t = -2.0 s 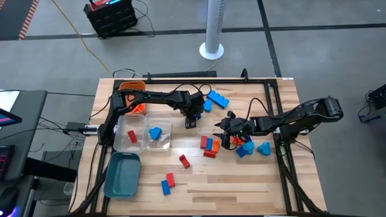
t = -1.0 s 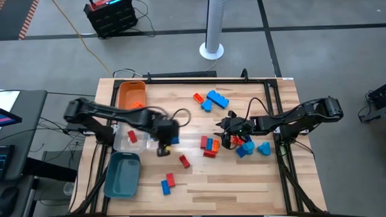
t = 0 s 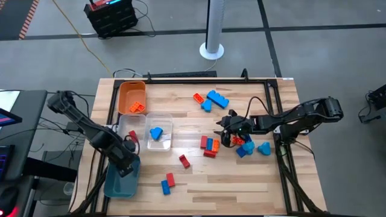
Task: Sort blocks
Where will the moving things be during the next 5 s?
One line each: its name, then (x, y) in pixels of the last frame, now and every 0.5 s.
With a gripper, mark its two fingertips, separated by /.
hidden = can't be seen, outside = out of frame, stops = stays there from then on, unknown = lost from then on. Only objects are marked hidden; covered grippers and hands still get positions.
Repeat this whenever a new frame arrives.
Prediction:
robot's left gripper: (121, 164)/(123, 168) (118, 165)/(122, 171) (133, 166)/(138, 173) (171, 170)/(168, 178) (168, 183)/(162, 188) (166, 186)/(158, 190) (167, 187)/(160, 189) (162, 180)/(155, 184) (158, 178)/(155, 179) (145, 171)/(142, 174) (127, 166)/(126, 170)

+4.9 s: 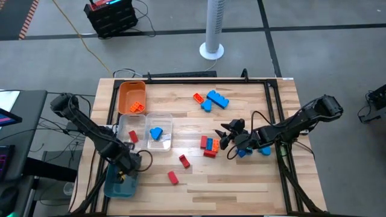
robot's left gripper: (128, 166)/(127, 170) (132, 168)/(129, 175) (163, 166)/(159, 173) (173, 176)/(169, 181) (178, 175)/(169, 183) (176, 174)/(169, 180) (172, 171)/(169, 174) (167, 147)/(165, 152) (142, 133)/(142, 138) (134, 130)/(135, 134) (126, 129)/(128, 134)
robot's right gripper: (215, 130)/(221, 124) (215, 129)/(221, 124) (215, 129)/(221, 123) (215, 129)/(221, 123) (215, 127)/(221, 122) (214, 124)/(220, 118) (211, 122)/(217, 115) (209, 113)/(215, 105) (214, 110)/(220, 102) (218, 113)/(223, 105) (216, 116)/(222, 109)

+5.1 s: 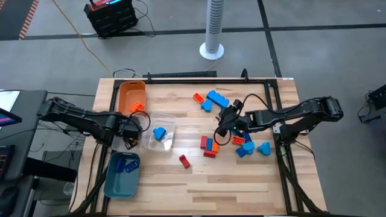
red brick: (185, 161) (185, 161) (185, 161) (185, 161) (185, 161) (185, 162) (183, 153) hidden hidden hidden hidden
robot's left gripper: (127, 129)/(130, 134) (146, 130)/(148, 137) (179, 142)/(177, 150) (187, 158)/(183, 165) (185, 155)/(181, 161) (184, 156)/(180, 161) (181, 148)/(179, 153) (153, 125)/(153, 130) (132, 128)/(133, 133) (129, 127)/(133, 134) (155, 117)/(157, 125)
robot's right gripper: (215, 117)/(221, 109) (214, 125)/(219, 116) (210, 133)/(215, 125) stops

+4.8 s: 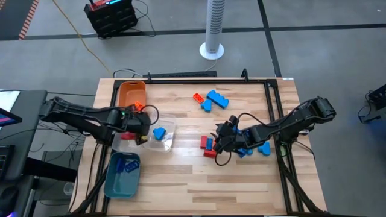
red brick: (209, 154) (209, 154) (209, 154) (209, 154) (209, 154) (209, 154) (209, 155) (209, 156) (209, 156) (209, 156) (197, 147)
robot's left gripper: (144, 120)/(147, 128) (155, 115)/(157, 123) (144, 115)/(146, 122) (150, 116)/(151, 124) (161, 121)/(161, 129) (169, 130)/(169, 138) (168, 134)/(168, 143) (166, 131)/(166, 140) (166, 132)/(166, 141) (166, 133)/(166, 142) (172, 135)/(170, 144)
robot's right gripper: (211, 133)/(216, 124) (210, 132)/(215, 124) (210, 133)/(215, 124) (210, 133)/(216, 125) (209, 142)/(213, 133) (206, 159)/(208, 149) (208, 160)/(210, 150) (210, 163)/(211, 153) (209, 159)/(210, 151) (210, 158)/(211, 153) (198, 146)/(199, 141)

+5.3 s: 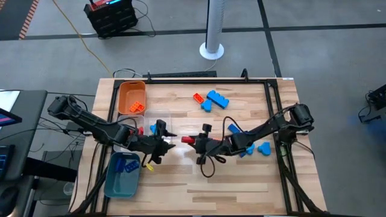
red brick: (188, 140) (183, 140) (180, 139) (180, 139) hidden hidden (128, 125) stops
robot's left gripper: (177, 136)/(176, 145) (181, 137)/(180, 146) (181, 137)/(180, 144) (177, 134)/(177, 139) (133, 121)/(136, 126) (126, 123)/(130, 129) (152, 123)/(154, 131) (163, 116)/(166, 124) (169, 113)/(173, 121) (166, 114)/(170, 122) (166, 126)/(168, 135)
robot's right gripper: (188, 143)/(190, 137) (182, 142)/(183, 136) (180, 143)/(181, 136) (184, 138)/(186, 128) (201, 134)/(203, 124) (205, 134)/(207, 124) (208, 128)/(211, 118) (205, 141)/(206, 130) (210, 148)/(207, 138) (220, 142)/(223, 133) (238, 150)/(241, 140)

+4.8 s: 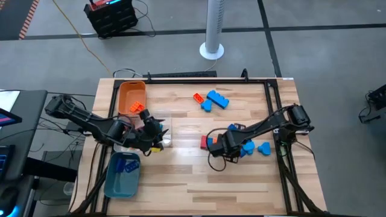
orange brick: hidden hidden hidden hidden hidden hidden (210, 122) (203, 131) (196, 141) (193, 147) (193, 150)
robot's left gripper: (166, 121)/(169, 129) (165, 130)/(168, 138) (164, 131)/(167, 139) (164, 130)/(166, 139) (164, 130)/(166, 138) (176, 129)/(179, 137) (194, 124)/(198, 132) (197, 129)/(199, 137) (199, 138)/(199, 147) (199, 147)/(199, 155) (199, 149)/(198, 157)
robot's right gripper: (236, 148)/(239, 137) (240, 145)/(242, 135) (237, 142)/(240, 133) (236, 144)/(238, 135) (231, 140)/(232, 136) (213, 126)/(216, 121) (210, 123)/(212, 119) (202, 132)/(204, 128) (195, 143)/(195, 138) (193, 151)/(193, 146) (192, 152)/(192, 147)

